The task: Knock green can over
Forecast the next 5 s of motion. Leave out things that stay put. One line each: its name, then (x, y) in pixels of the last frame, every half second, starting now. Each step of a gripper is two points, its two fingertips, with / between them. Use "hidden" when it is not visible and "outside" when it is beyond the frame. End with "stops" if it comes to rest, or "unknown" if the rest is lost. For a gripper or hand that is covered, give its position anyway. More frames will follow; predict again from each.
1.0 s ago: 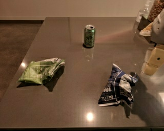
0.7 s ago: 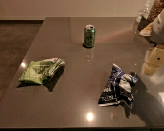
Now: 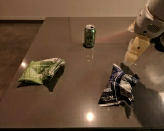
green soda can: (90, 36) (90, 36) (90, 36) (90, 36) (90, 36) (90, 36) (90, 36) (89, 36) (89, 35) (93, 35) (96, 35)
robot gripper: (127, 64)/(128, 29) (111, 56)/(118, 24) (98, 49)/(108, 20) (91, 45)/(102, 20) (85, 43)/(98, 20) (84, 42)/(96, 21) (82, 41)/(94, 22) (83, 37)/(88, 27) (84, 36)/(86, 30) (87, 36)/(89, 30) (91, 36)/(93, 29)

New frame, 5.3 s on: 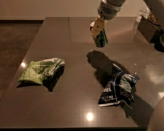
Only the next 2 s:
green soda can: (99, 35) (101, 37) (101, 41) (95, 44) (80, 47)
robot gripper: (93, 36)/(95, 29) (95, 38)/(96, 32) (96, 42)/(97, 35) (94, 47)/(96, 39) (91, 54)/(94, 40)

